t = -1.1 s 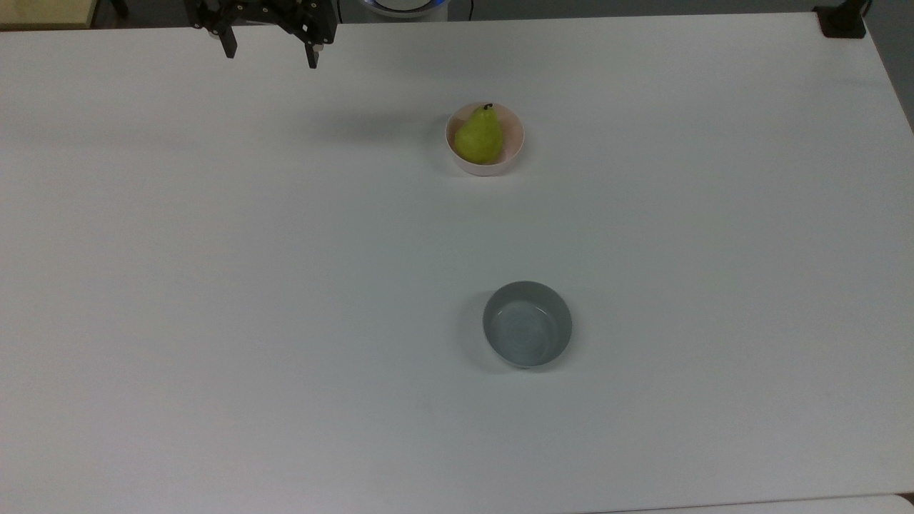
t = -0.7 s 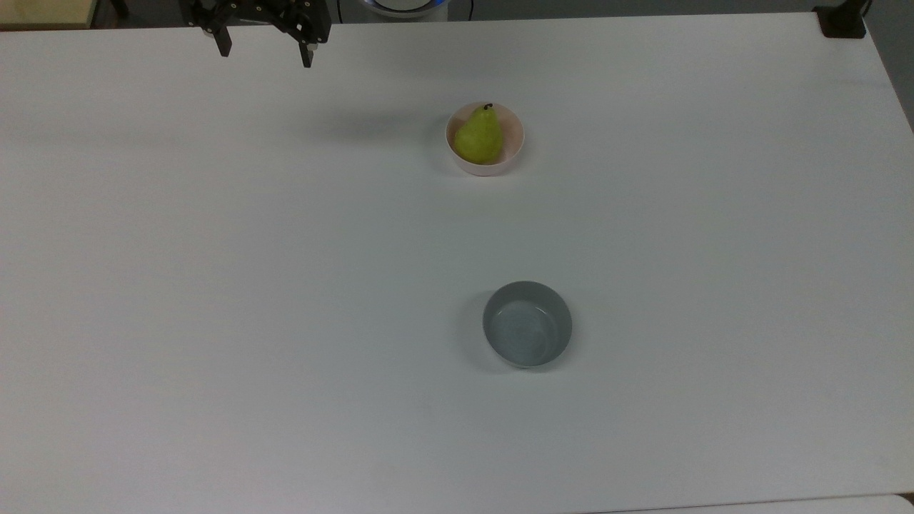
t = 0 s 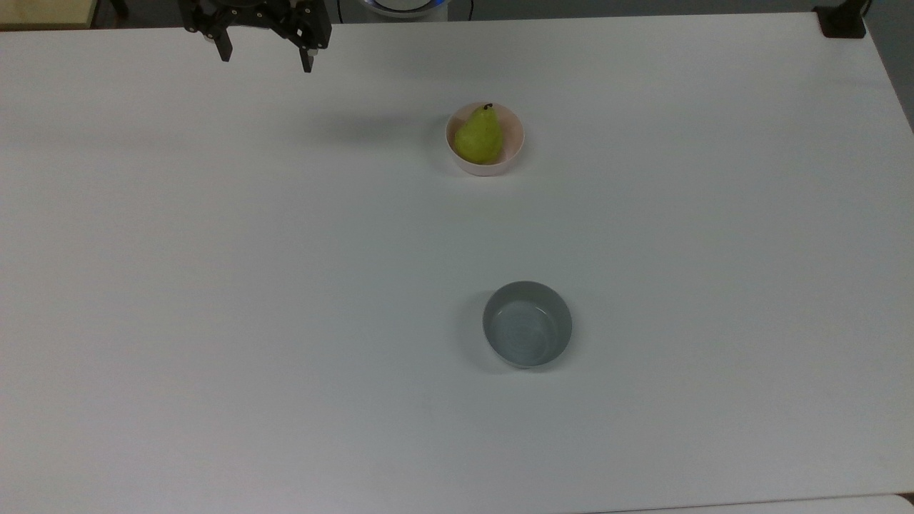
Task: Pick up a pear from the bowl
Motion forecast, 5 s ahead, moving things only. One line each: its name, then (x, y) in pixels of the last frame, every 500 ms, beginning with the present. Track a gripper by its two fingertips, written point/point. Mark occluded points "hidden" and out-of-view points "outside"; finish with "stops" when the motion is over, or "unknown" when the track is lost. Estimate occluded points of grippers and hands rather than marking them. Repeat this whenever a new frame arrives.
green pear: (480, 136) (480, 136) (480, 136) (480, 136) (480, 136) (480, 136) (480, 136) (484, 130) (480, 95) (440, 75) (334, 95)
gripper: (236, 62)/(308, 71) (241, 67)/(312, 76) (367, 72)/(439, 65) (444, 66)/(511, 49) (450, 91)/(509, 69) (463, 127)/(512, 102) (464, 137)/(504, 113) (467, 139)/(501, 118) (466, 89)/(504, 64) (440, 71)/(482, 48) (306, 102)/(355, 86)

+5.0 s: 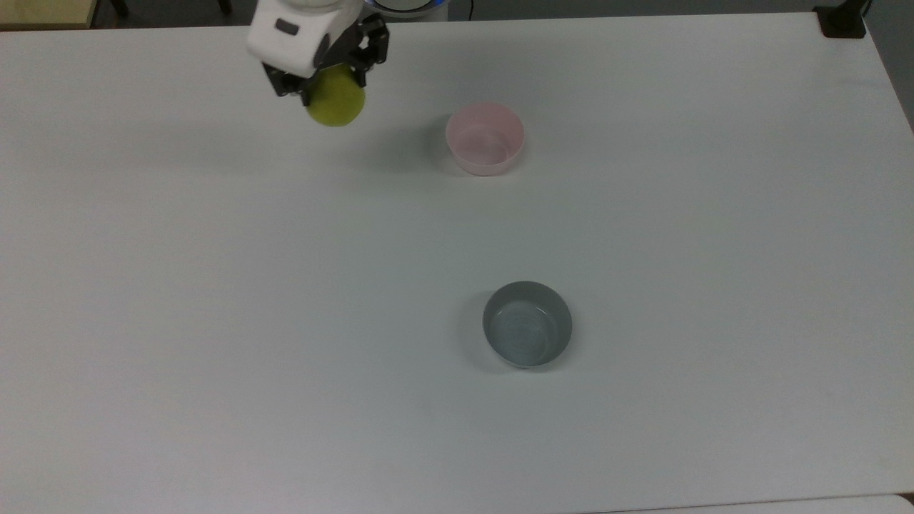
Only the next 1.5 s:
green pear: (334, 94) (324, 148) (332, 184) (334, 188)
gripper: (307, 102)/(356, 86) (298, 152)/(343, 137) (309, 183)/(351, 168) (302, 188)/(359, 170)

